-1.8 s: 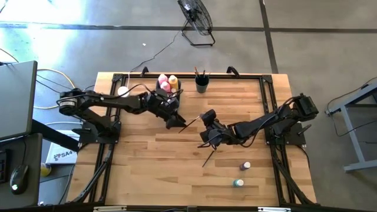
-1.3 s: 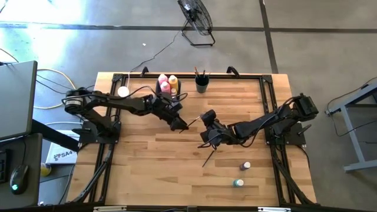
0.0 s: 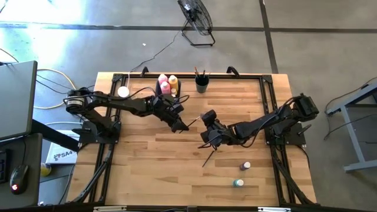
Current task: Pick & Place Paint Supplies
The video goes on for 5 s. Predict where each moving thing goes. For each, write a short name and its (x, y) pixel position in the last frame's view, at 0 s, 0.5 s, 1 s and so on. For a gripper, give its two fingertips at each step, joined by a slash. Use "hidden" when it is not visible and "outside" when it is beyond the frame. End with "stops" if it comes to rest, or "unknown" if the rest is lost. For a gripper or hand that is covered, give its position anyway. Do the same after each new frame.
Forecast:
thin black paintbrush: (190, 124) (191, 123) (193, 122) (194, 120) (198, 118) (203, 115) stops
robot's left gripper: (189, 130)/(189, 130) (188, 131)/(188, 132) (188, 131)/(188, 131) (193, 124)/(193, 125) (201, 112)/(200, 113) (203, 114)/(203, 115) (206, 114)/(206, 115) (206, 115)/(206, 116) (206, 114)/(206, 115) (207, 109)/(205, 118) (201, 101)/(201, 112)
robot's right gripper: (201, 116)/(201, 116) (200, 118)/(200, 118) (204, 115)/(204, 113) (215, 110)/(217, 106) (211, 114)/(212, 110) (204, 112)/(205, 108) (203, 114)/(204, 112) stops

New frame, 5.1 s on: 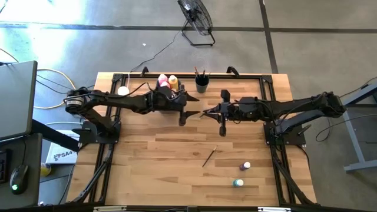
thin black paintbrush: (205, 114) (205, 100) (204, 86) (203, 78) (203, 79) (203, 79) stops
robot's left gripper: (200, 101)/(200, 112) (181, 90)/(183, 101) (153, 90)/(157, 101) (144, 92)/(148, 102) stops
robot's right gripper: (204, 113)/(204, 113) (201, 100)/(201, 100) (202, 76)/(203, 76) (201, 72)/(201, 71) (203, 74)/(203, 74) (202, 75)/(204, 74) (200, 77)/(205, 73) (198, 79)/(203, 76) (198, 78)/(203, 74) (200, 95)/(201, 93) (208, 116)/(208, 116)

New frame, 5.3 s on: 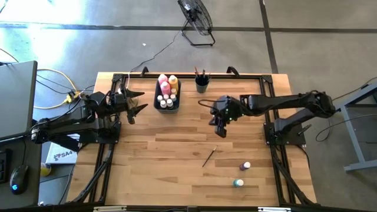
robot's left gripper: (145, 93)/(148, 104) (143, 90)/(148, 100) (148, 102)/(148, 113) (156, 104)/(157, 112) (170, 116)/(168, 125) (171, 122)/(172, 128) (187, 132)/(188, 137) (197, 144)/(198, 149) (205, 144)/(205, 150) (206, 142)/(206, 148) (208, 142)/(208, 147)
robot's right gripper: (209, 125)/(210, 125) (207, 123)/(207, 122) (204, 129)/(204, 129) (208, 131)/(208, 131) (215, 128)/(215, 128) (225, 129)/(225, 129) (227, 122)/(227, 122) stops

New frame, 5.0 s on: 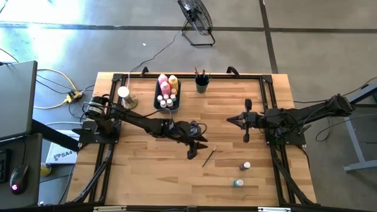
thin black paintbrush: (210, 157) (210, 157) (210, 157) (210, 157) (210, 157) (210, 157) (210, 157) (206, 153) (201, 147) hidden hidden
robot's left gripper: (208, 142)/(208, 147) (207, 150)/(207, 155) (213, 161)/(214, 166) (213, 159)/(214, 164) (197, 132)/(197, 132) (190, 122)/(190, 122) (182, 114)/(182, 114) (182, 114)/(182, 114) (182, 115)/(182, 115) (177, 123)/(177, 123) (173, 131)/(173, 131)
robot's right gripper: (227, 120)/(227, 120) (227, 125)/(227, 125) (227, 124)/(227, 124) (228, 132)/(228, 132) (221, 146)/(221, 146) (216, 155)/(216, 154) (212, 160)/(212, 160) (210, 154)/(210, 154) (203, 136)/(203, 136) (206, 135)/(206, 135) (216, 137)/(216, 137)

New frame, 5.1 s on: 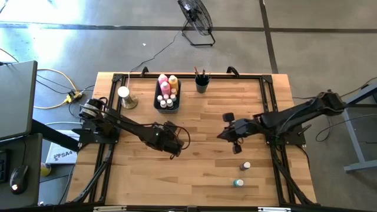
robot's left gripper: (173, 132)/(173, 132) (173, 132)/(173, 132) (168, 128)/(168, 128) (169, 126)/(169, 126) (166, 124)/(166, 124) (172, 121)/(172, 121) (170, 116)/(172, 116) (168, 117)/(173, 118) (168, 119)/(172, 120) (168, 117)/(172, 118) (170, 117)/(170, 117)
robot's right gripper: (217, 138)/(217, 138) (228, 135)/(228, 135) (239, 136)/(239, 136) stops

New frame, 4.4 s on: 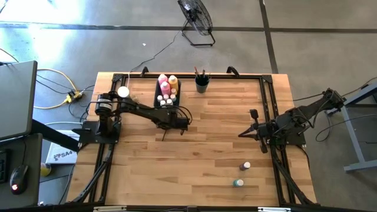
thin black paintbrush: (166, 130) (167, 130) (169, 131) (179, 123) hidden (226, 117) (227, 121) (227, 123) (227, 123) (226, 124) (224, 125)
robot's left gripper: (168, 117)/(172, 118) (170, 117)/(170, 117) (173, 119)/(173, 119) (187, 113)/(187, 113) (206, 99)/(206, 99) (233, 114)/(233, 114) (233, 120)/(233, 120) (234, 124)/(234, 124) (233, 123)/(233, 123) (233, 122)/(233, 122) (235, 116)/(235, 121)
robot's right gripper: (239, 136)/(239, 136) (239, 136)/(239, 136) (239, 136)/(239, 136) (239, 136)/(239, 136) (239, 140)/(239, 140) (230, 133)/(230, 133) (226, 132)/(226, 130) (221, 127)/(222, 121) (220, 126)/(221, 123) stops

